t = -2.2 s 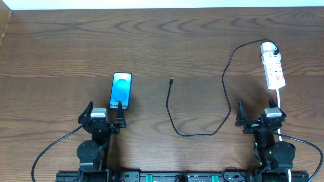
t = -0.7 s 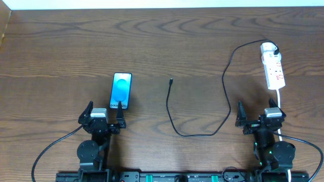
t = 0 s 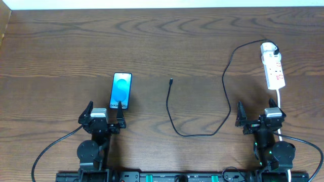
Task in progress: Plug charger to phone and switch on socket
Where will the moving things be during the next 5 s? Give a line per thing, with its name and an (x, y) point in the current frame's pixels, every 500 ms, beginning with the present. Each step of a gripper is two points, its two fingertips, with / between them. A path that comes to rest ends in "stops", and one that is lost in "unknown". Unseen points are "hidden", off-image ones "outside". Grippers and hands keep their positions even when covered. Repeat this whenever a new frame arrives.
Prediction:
left gripper: (91, 101)/(120, 101) (91, 101)/(120, 101) (91, 101)/(120, 101) (91, 101)/(120, 101) (91, 100)/(120, 100) (88, 93)/(119, 93) (87, 75)/(120, 75) (86, 62)/(119, 63) (92, 60)/(123, 60) (97, 66)/(126, 67) (101, 73)/(128, 74)
right gripper: (239, 101)/(271, 99) (239, 101)/(271, 99) (239, 101)/(271, 99) (239, 101)/(271, 99) (240, 100)/(271, 98) (242, 94)/(274, 91) (246, 79)/(278, 77) (238, 70)/(270, 68) (234, 64)/(263, 63) (230, 65)/(258, 65) (227, 67)/(253, 66)

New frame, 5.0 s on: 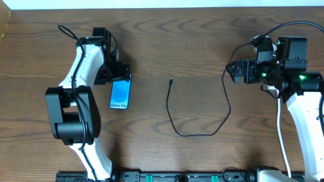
left gripper: (101, 73)/(128, 74) (107, 80)/(132, 80) (109, 82)/(133, 83) (110, 82)/(132, 83) (109, 83)/(131, 84) (109, 84)/(131, 82) (110, 83)/(132, 80) (109, 87)/(135, 82) (107, 90)/(134, 86) (108, 92)/(135, 88) (110, 92)/(134, 88)

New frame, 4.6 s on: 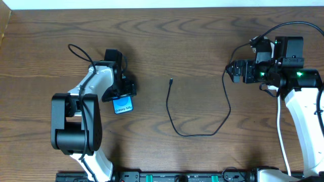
blue-screen smartphone: (121, 96) (123, 96) (124, 91) (126, 86) (125, 91) (124, 96) (123, 99) (122, 98) (123, 96) (131, 87) (142, 76)
left gripper: (108, 92)/(135, 88) (110, 93)/(133, 88) (112, 90)/(134, 83) (114, 87)/(135, 78) (113, 92)/(135, 82) (112, 97)/(135, 86) (111, 99)/(135, 89) (110, 98)/(132, 89) (111, 95)/(133, 87) (120, 91)/(138, 79) (141, 86)/(149, 67)
right gripper: (226, 68)/(252, 67) (226, 68)/(252, 67) (225, 67)/(252, 66) (225, 67)/(251, 66) (217, 69)/(241, 68) (209, 71)/(230, 70) (205, 72)/(224, 71) stops

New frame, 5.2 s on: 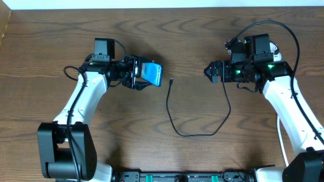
blue-screen smartphone: (147, 72) (146, 72) (142, 73) (140, 79) (138, 84) (152, 49) (152, 39) (143, 41) (133, 42) (136, 54) (135, 52)
left gripper: (151, 84)/(153, 62) (151, 84)/(151, 61) (144, 85)/(146, 63) (139, 89)/(140, 68) (133, 94)/(135, 74) (138, 69)/(144, 48) (139, 49)/(146, 28) (137, 38)/(143, 29) (134, 42)/(138, 38) (138, 53)/(141, 49) (138, 51)/(142, 47)
right gripper: (204, 71)/(223, 71) (204, 70)/(223, 70) (192, 72)/(208, 72) (165, 78)/(174, 78) (137, 84)/(140, 85) (155, 51)/(158, 55) (151, 39)/(155, 44) (151, 39)/(156, 45) (167, 39)/(174, 50) (168, 72)/(172, 76) (164, 80)/(168, 83)

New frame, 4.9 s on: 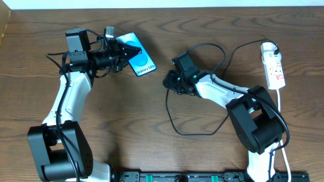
blue-screen smartphone: (136, 55) (135, 42) (134, 37) (133, 33) (133, 33) (132, 33) (131, 33) (131, 33) (130, 33) (130, 31) (130, 28)
black charger cable: (225, 93) (225, 92) (222, 91) (220, 91) (219, 91) (218, 91) (218, 91) (218, 91) (218, 91) stops
left gripper: (138, 53)/(142, 50) (138, 41)/(141, 38) (137, 36)/(140, 32) (137, 32)/(140, 28) (137, 32)/(139, 28) (137, 32)/(139, 28) (136, 32)/(139, 28) (135, 32)/(138, 28) (134, 31)/(137, 28) (134, 30)/(137, 26) (134, 27)/(137, 23)
right gripper: (164, 82)/(168, 86) (166, 70)/(168, 73) (158, 70)/(159, 72) (151, 70)/(152, 72) (149, 69)/(150, 71) (148, 68)/(149, 70) (149, 67)/(150, 69) (149, 66)/(150, 69) (148, 65)/(149, 67) (147, 63)/(148, 65) (145, 59)/(146, 62)

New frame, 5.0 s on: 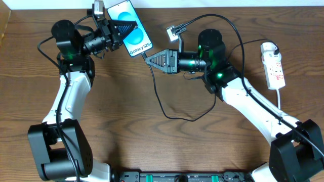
blue-screen smartphone: (130, 28) (135, 36) (158, 64) (160, 75) (153, 75) (141, 76) stops
black charger cable: (216, 90) (215, 90) (225, 94) stops
left gripper: (134, 27)/(137, 23) (139, 36)/(142, 32) (161, 64)/(164, 61) (160, 75)/(165, 71) (147, 77)/(161, 66) (126, 82)/(141, 68) (112, 79)/(124, 71) (105, 80)/(119, 71) stops
right gripper: (145, 59)/(146, 62) (159, 52)/(161, 56) (188, 60)/(189, 62) (188, 63)/(189, 66) (189, 66)/(191, 68) (203, 67)/(205, 70) (250, 65)/(251, 67) (292, 59)/(293, 61) (284, 61)/(285, 63) (279, 62)/(280, 64) (278, 63)/(279, 64)

